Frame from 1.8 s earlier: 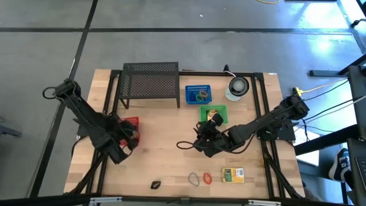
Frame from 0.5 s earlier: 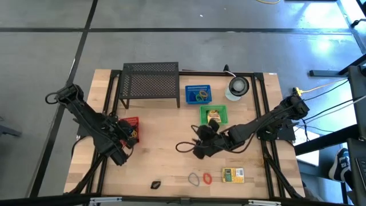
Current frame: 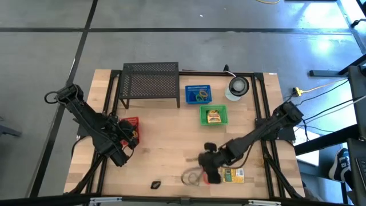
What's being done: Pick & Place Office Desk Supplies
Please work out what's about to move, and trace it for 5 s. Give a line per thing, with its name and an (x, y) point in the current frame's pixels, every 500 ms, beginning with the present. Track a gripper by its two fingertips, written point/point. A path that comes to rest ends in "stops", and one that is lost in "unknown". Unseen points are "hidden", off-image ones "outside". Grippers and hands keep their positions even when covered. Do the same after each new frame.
red hair tie: (208, 179) (208, 179) hidden hidden hidden (193, 122) (197, 107) (200, 99) (201, 96) stops
robot's left gripper: (130, 124)/(133, 127) (130, 124)/(133, 127) (131, 124)/(134, 127) (131, 124)/(134, 127) (132, 123)/(135, 126) (138, 119)/(140, 122) (139, 118)/(142, 121) (139, 118)/(142, 121) (140, 116)/(143, 118) stops
robot's right gripper: (204, 172)/(203, 165) (207, 177)/(205, 170) (205, 174)/(203, 168) (204, 173)/(204, 171) (196, 156)/(196, 155) (194, 121)/(195, 120) (196, 110)/(196, 109) (207, 96)/(208, 95) (207, 93)/(208, 93) (205, 94)/(206, 93) (200, 95)/(202, 94)

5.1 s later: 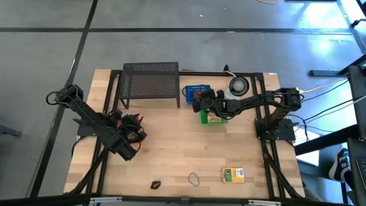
black binder clip: (156, 185) (156, 185) (156, 185) (156, 185) (156, 185) (156, 185) (158, 171) (161, 154) (164, 137) hidden hidden
robot's left gripper: (140, 114)/(143, 117) (142, 116)/(145, 119) (155, 136)/(157, 141) (155, 177)/(154, 185) (157, 181)/(155, 188) (156, 182)/(156, 183) (168, 163)/(168, 163) (176, 144)/(176, 144) (165, 138)/(165, 139) (142, 128)/(142, 128) (131, 125)/(132, 125)
robot's right gripper: (200, 95)/(202, 94) (198, 95)/(204, 93) (194, 101)/(199, 97) (191, 113)/(196, 108) stops

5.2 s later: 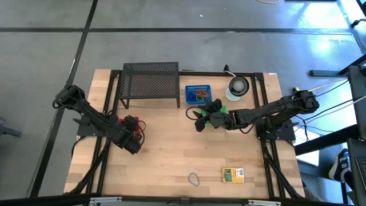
robot's left gripper: (128, 125)/(129, 126) (127, 124)/(130, 126) (129, 123)/(132, 125) (130, 123)/(133, 125) (132, 125)/(136, 127) stops
robot's right gripper: (193, 111)/(198, 107) (193, 111)/(198, 107) (191, 116)/(196, 111) (194, 154)/(195, 147) (215, 174)/(215, 167) (241, 164)/(242, 157) (241, 160)/(242, 153) (241, 160)/(242, 153) (239, 158)/(240, 154) (239, 158)/(239, 158) (237, 158)/(237, 157)

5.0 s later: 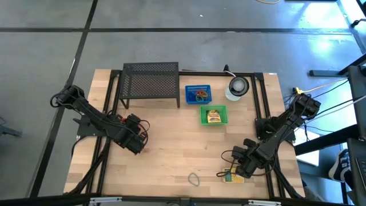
tan rubber band: hidden hidden (213, 140) (207, 139) (196, 139) (190, 139) (186, 141) (182, 142) (182, 142) (181, 143) (172, 143)
robot's left gripper: (133, 123)/(137, 126) (134, 123)/(137, 125) (143, 120)/(145, 124) (168, 137)/(169, 144) (181, 142)/(182, 151) (184, 135)/(186, 144) (185, 140)/(185, 149) (184, 142)/(184, 142) (184, 142)/(184, 142) (183, 143)/(183, 143) (178, 145)/(178, 145)
robot's right gripper: (237, 158)/(237, 157) (226, 153)/(226, 153) (216, 140)/(216, 140) (210, 135)/(210, 135) (197, 135)/(197, 135) (187, 139)/(187, 139) (182, 141)/(182, 141) (182, 142)/(182, 142) (181, 145)/(182, 140) (188, 156)/(189, 146) (199, 172)/(198, 163)

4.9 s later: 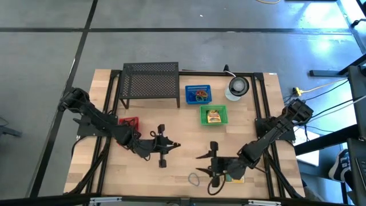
tan rubber band: (178, 145) (148, 137) (131, 131) (129, 132) (130, 133) (130, 133) hidden hidden hidden hidden hidden
robot's left gripper: (181, 145)/(181, 145) (151, 139)/(151, 140) (128, 124)/(128, 124) (128, 130)/(128, 130) (127, 130)/(130, 133) (124, 128)/(126, 131) (128, 128)/(131, 131) (133, 131)/(136, 134) (135, 133)/(137, 136) (135, 133)/(137, 137) (139, 131)/(141, 135)
robot's right gripper: (196, 168)/(196, 159) (205, 177)/(204, 169) (205, 177)/(204, 169) (204, 176)/(203, 168) (204, 176)/(203, 167) (204, 176)/(203, 167) (205, 179)/(204, 171) (194, 179)/(193, 170) (191, 179)/(190, 172) (192, 176)/(192, 175) (189, 171)/(189, 171)

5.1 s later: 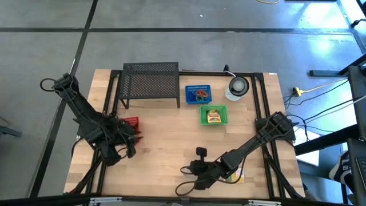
gray hair tie: hidden (182, 156) (179, 152) (179, 153) (178, 154) (178, 154) (178, 153) (177, 154) (174, 152) (153, 146) (139, 138)
robot's left gripper: (141, 133)/(143, 137) (153, 147)/(154, 154) (169, 149)/(170, 158) (176, 150)/(176, 159) (176, 153)/(176, 155) (176, 154)/(176, 154) (176, 154)/(176, 154) (176, 154)/(176, 154) (175, 154)/(175, 155) (150, 145)/(150, 145) (131, 130)/(131, 130)
robot's right gripper: (188, 168)/(188, 168) (184, 152)/(184, 152) (179, 149)/(179, 149) (179, 150)/(179, 150) (179, 150)/(179, 150) (177, 157)/(177, 155) (178, 157)/(181, 149) (188, 182)/(188, 170) (193, 191)/(193, 180) stops

